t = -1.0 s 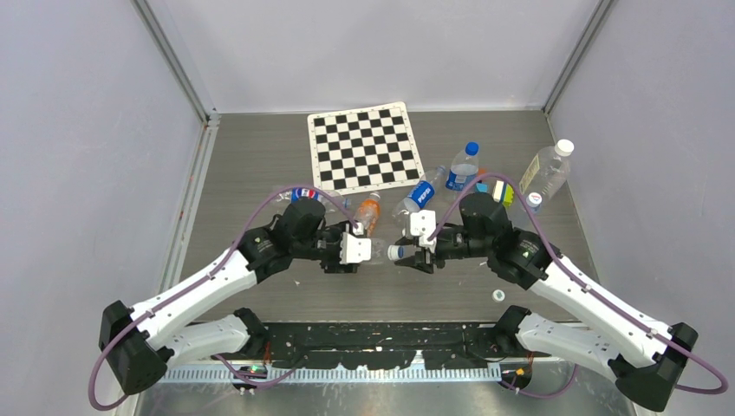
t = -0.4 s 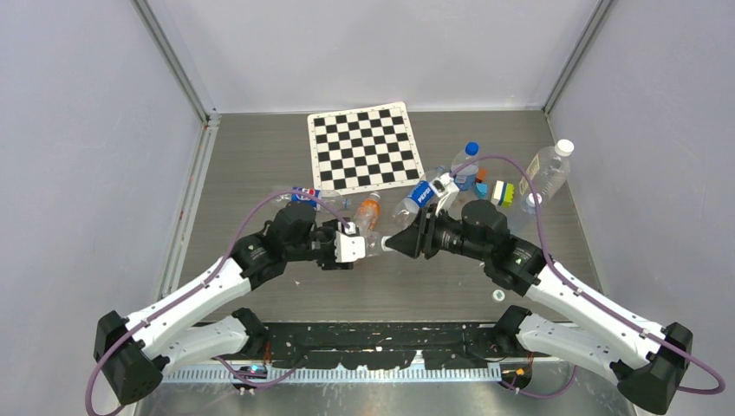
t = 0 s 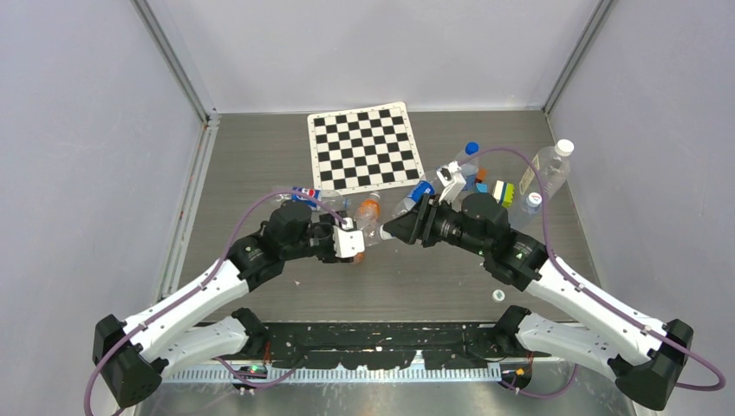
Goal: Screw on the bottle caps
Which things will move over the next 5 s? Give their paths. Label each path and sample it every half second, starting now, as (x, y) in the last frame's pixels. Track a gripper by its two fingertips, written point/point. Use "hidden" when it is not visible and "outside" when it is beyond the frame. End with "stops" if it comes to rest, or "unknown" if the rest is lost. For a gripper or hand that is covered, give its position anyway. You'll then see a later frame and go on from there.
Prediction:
clear unlabelled bottle with blue-white cap: (364, 237) (370, 239) (371, 241) (371, 244) (364, 244) (363, 236) (367, 224) (373, 220) (377, 221) (386, 225) (427, 219)
robot's left gripper: (352, 223)/(356, 245) (358, 228)/(360, 250) (363, 232)/(364, 254) (363, 235)/(364, 257) (358, 237)/(359, 258) (356, 228)/(359, 248) (356, 218)/(360, 237) (363, 218)/(370, 235) (367, 221)/(374, 237) (363, 211)/(378, 242) (345, 192)/(368, 224)
robot's right gripper: (385, 226)/(395, 225) (407, 250)/(411, 226) (401, 252)/(401, 229) (398, 244)/(397, 239) (389, 241)/(394, 234) (385, 233)/(398, 232) (398, 254)/(410, 267) (398, 220)/(417, 216) (381, 201)/(397, 195) (386, 198)/(395, 195) (447, 182)/(460, 180)

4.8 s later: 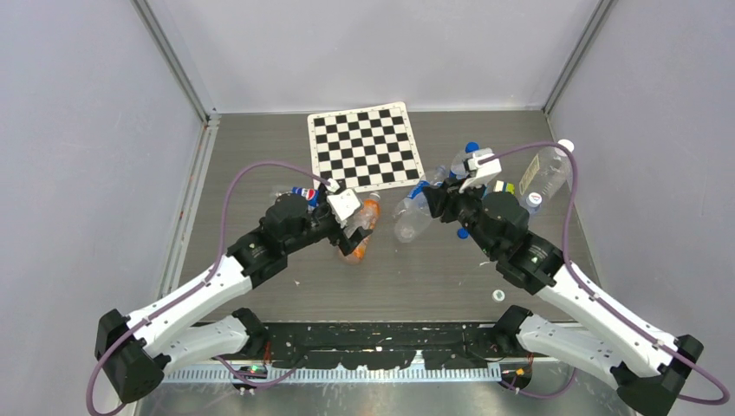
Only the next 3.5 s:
clear unlabelled bottle with blue-white cap: (416, 218) (454, 222) (448, 219) stops
robot's left gripper: (352, 196)/(372, 229) (334, 186)/(360, 216) (332, 185)/(358, 215) (332, 185)/(358, 215) (332, 185)/(358, 215) (332, 185)/(358, 215) (313, 178)/(344, 207) (259, 207)/(297, 228)
robot's right gripper: (426, 186)/(438, 183) (460, 191)/(472, 190) (449, 192)/(461, 190) (442, 195)/(460, 190) (439, 198)/(464, 191) (440, 195)/(469, 187) (482, 194)/(520, 191) (530, 222)/(573, 223)

